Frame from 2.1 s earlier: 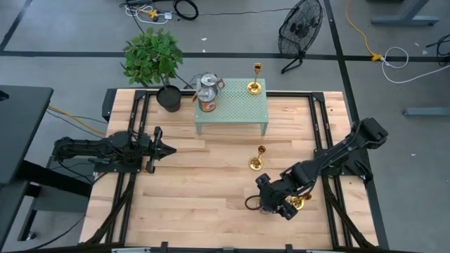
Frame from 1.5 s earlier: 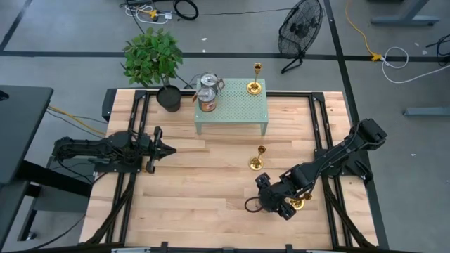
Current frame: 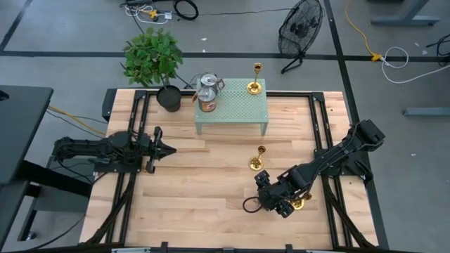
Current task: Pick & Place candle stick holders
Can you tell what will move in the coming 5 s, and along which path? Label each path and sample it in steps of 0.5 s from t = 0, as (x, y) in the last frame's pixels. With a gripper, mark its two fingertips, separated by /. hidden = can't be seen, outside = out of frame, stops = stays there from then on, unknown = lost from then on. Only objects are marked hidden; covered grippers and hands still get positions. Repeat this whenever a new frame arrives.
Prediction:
gray candle jar with silver lid: hidden hidden hidden hidden hidden (262, 196) (255, 189) (251, 167) (248, 141) (244, 121) (240, 108)
robot's right gripper: (270, 207)/(259, 191) (272, 205)/(262, 189) (273, 205)/(262, 189) (273, 205)/(262, 190) (268, 205)/(258, 189) (267, 203)/(257, 187) (261, 196)/(253, 178) (254, 173)/(250, 154) (248, 136)/(250, 120) (245, 120)/(249, 104) (236, 110)/(241, 95)

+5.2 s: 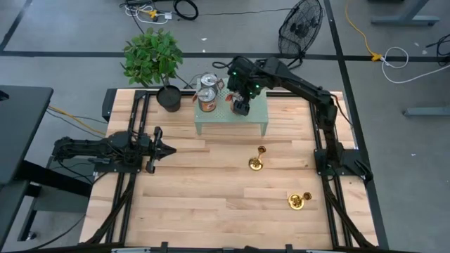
gray candle jar with silver lid: (238, 103) (236, 98) stops
robot's right gripper: (236, 107)/(241, 92) (232, 100)/(239, 86) (229, 100)/(235, 86) (228, 99)/(234, 85) (228, 100)/(234, 84) (229, 98)/(235, 81) (240, 94)/(247, 77) (248, 102)/(252, 91) (248, 99)/(251, 92) (247, 96)/(248, 93) (246, 92)/(246, 92)

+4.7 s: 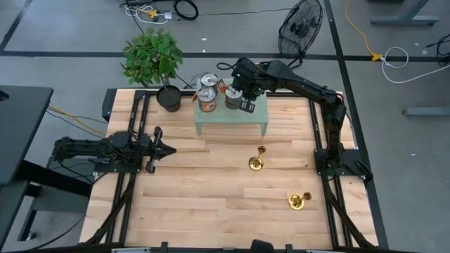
gray candle jar with silver lid: (233, 97) (233, 97) (233, 97) (231, 97) (228, 97) (226, 97) stops
robot's right gripper: (245, 94)/(246, 92) (247, 92)/(247, 92) (248, 100)/(248, 100) (244, 98)/(244, 98) (237, 96)/(237, 96) (233, 95)/(233, 95) (235, 96)/(235, 96) (239, 88)/(239, 88) (243, 88)/(243, 88) (247, 93)/(247, 93) (269, 100)/(269, 100)

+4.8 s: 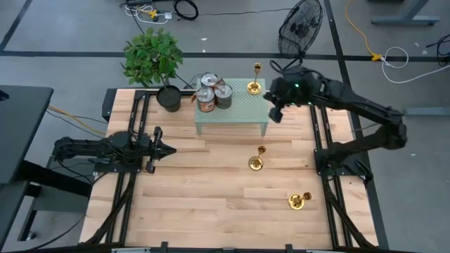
robot's right gripper: (262, 97)/(262, 97) (273, 106)/(273, 106) (271, 122)/(271, 122) (272, 143)/(272, 143) (273, 152)/(273, 152) (270, 158)/(270, 155) (265, 161)/(266, 155) (262, 161)/(262, 152) (258, 162)/(259, 151) (255, 160)/(256, 149) (255, 159)/(256, 151)

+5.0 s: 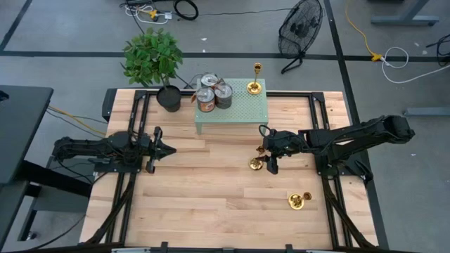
gold candlestick holder: (257, 159) (257, 159) (257, 159) (257, 159) (257, 159) (257, 158) (257, 159) (253, 155) (254, 146) (253, 132) (252, 117)
robot's right gripper: (255, 159)/(256, 151) (255, 158)/(256, 152) (255, 157)/(256, 153) (255, 157)/(256, 153) (256, 156)/(256, 154) (256, 156)/(256, 154) (255, 158)/(255, 156) (252, 152)/(252, 150) (253, 144)/(253, 143) (254, 129)/(254, 128) (254, 111)/(254, 110)

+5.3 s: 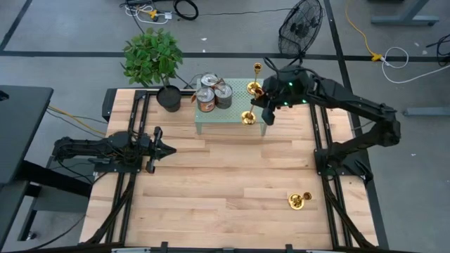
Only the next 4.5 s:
gold candlestick holder: (251, 108) (255, 99) (257, 95) stops
robot's right gripper: (251, 102)/(251, 101) (252, 94)/(252, 93) (254, 88)/(255, 87) (256, 88)/(256, 87) (259, 84)/(260, 83) (260, 83)/(261, 83) (256, 86)/(257, 85) stops

